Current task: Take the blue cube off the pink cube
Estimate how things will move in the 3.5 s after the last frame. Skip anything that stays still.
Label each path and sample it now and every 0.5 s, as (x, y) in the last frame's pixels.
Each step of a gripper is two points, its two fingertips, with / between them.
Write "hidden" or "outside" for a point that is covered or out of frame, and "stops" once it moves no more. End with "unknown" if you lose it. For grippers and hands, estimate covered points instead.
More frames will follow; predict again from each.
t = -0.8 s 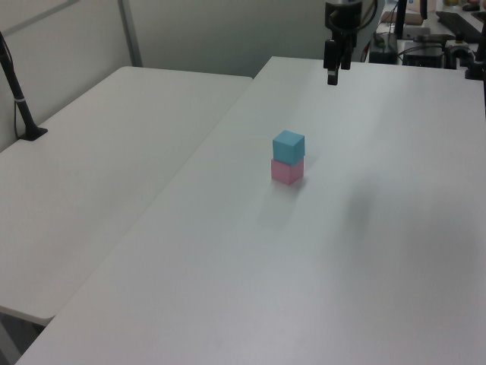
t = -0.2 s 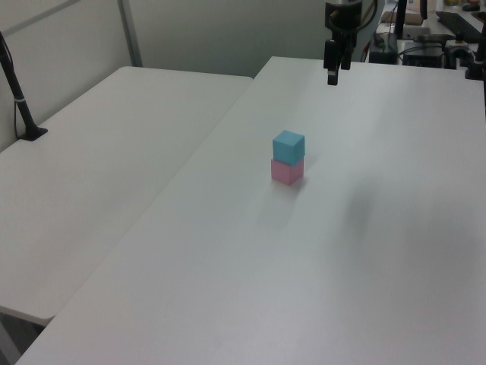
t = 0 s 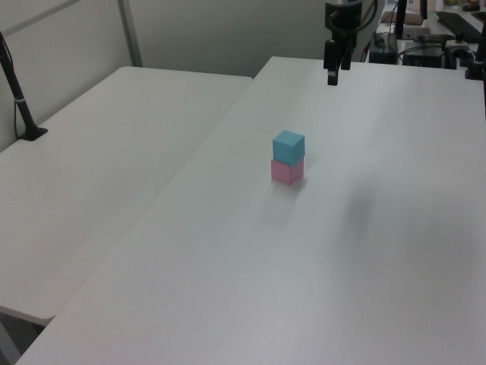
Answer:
blue cube: (289, 148) (289, 148) (288, 148) (285, 146) (283, 147) (283, 148) (283, 148) (285, 130)
gripper: (345, 71)/(333, 85) (322, 96)/(305, 110) (306, 139)/(287, 154) (301, 142)/(285, 154) (301, 135)/(281, 150) (302, 132)/(283, 147) (301, 137)/(283, 152) (291, 133)/(280, 142)

